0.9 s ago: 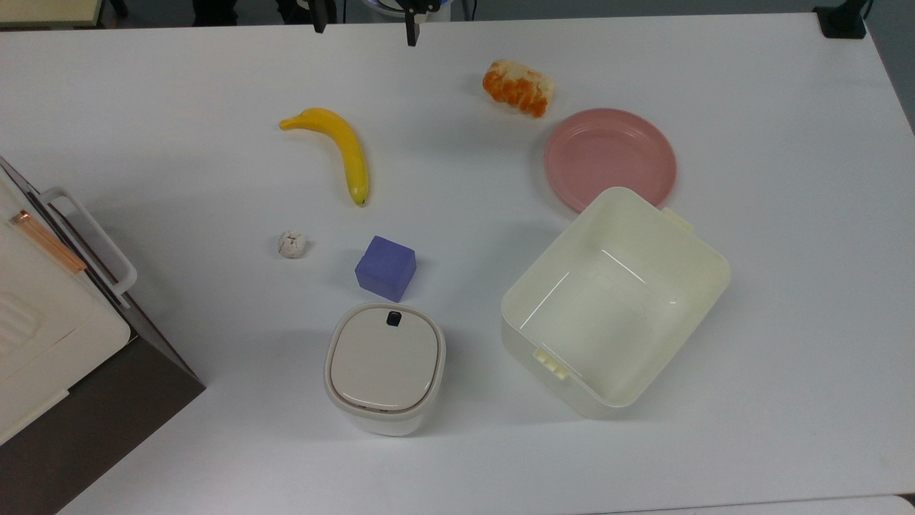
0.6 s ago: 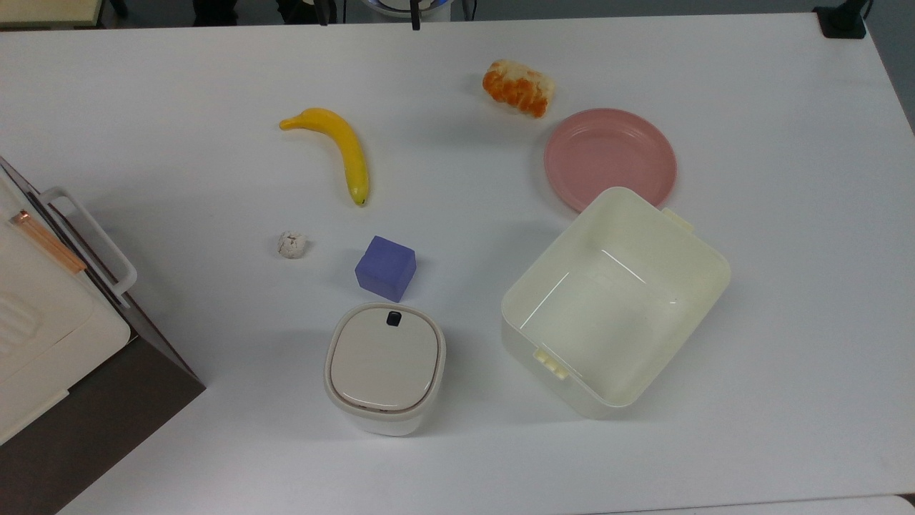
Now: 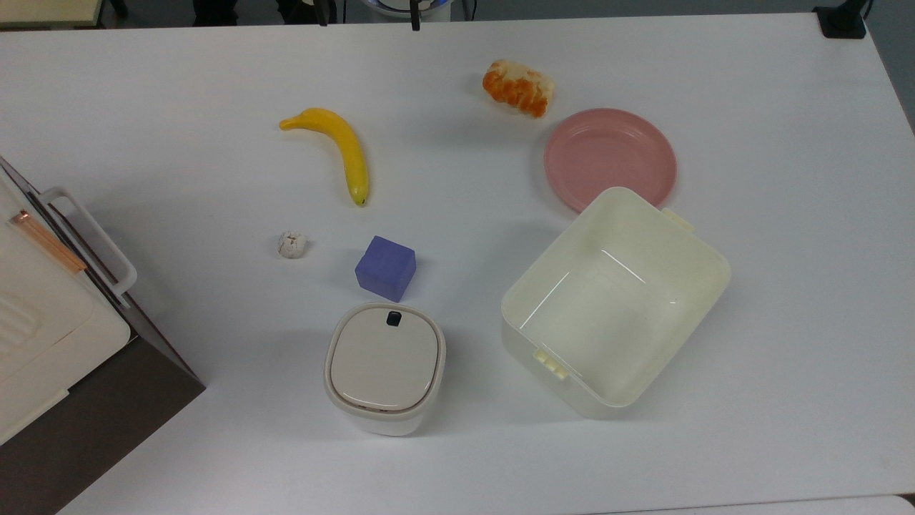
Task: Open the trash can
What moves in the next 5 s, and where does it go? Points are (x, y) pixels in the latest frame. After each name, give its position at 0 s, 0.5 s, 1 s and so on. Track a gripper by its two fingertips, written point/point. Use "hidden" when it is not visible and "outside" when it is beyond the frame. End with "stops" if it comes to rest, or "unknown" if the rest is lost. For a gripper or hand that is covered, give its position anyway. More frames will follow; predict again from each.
beige trash can lid: (385, 359) (385, 359) (385, 359) (385, 359) (385, 359) (385, 359) (385, 359) (385, 359) (385, 359) (381, 360) (374, 377)
gripper: (324, 28)/(409, 37) (327, 23)/(410, 28) (320, 25)/(404, 29) (345, 109)/(364, 113) (337, 196)/(337, 197) (366, 256)/(367, 257) (389, 315)/(390, 316) (395, 322)/(396, 323) (405, 324)/(406, 324) (410, 319)/(410, 319) (326, 190)/(327, 190)

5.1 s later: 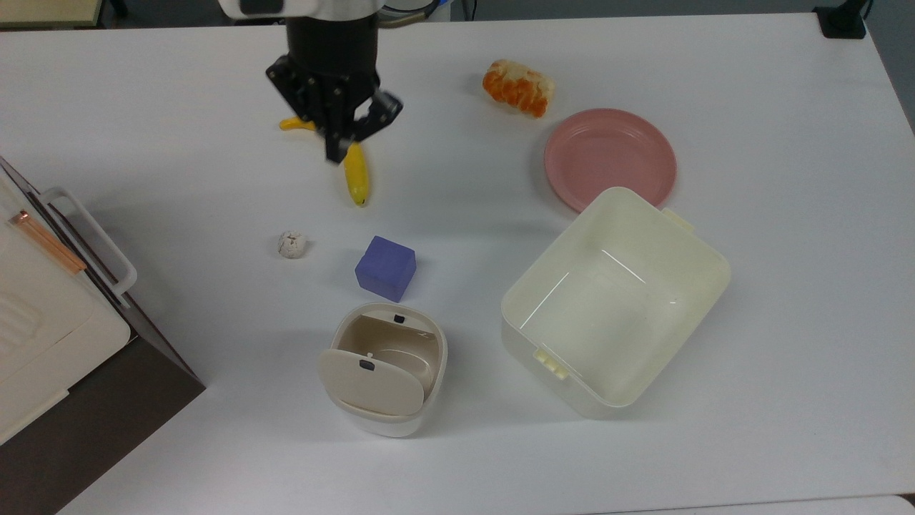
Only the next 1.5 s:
gripper: (336, 156)/(336, 156) (354, 71)/(359, 71) (290, 39)/(365, 43) (282, 8)/(366, 12)

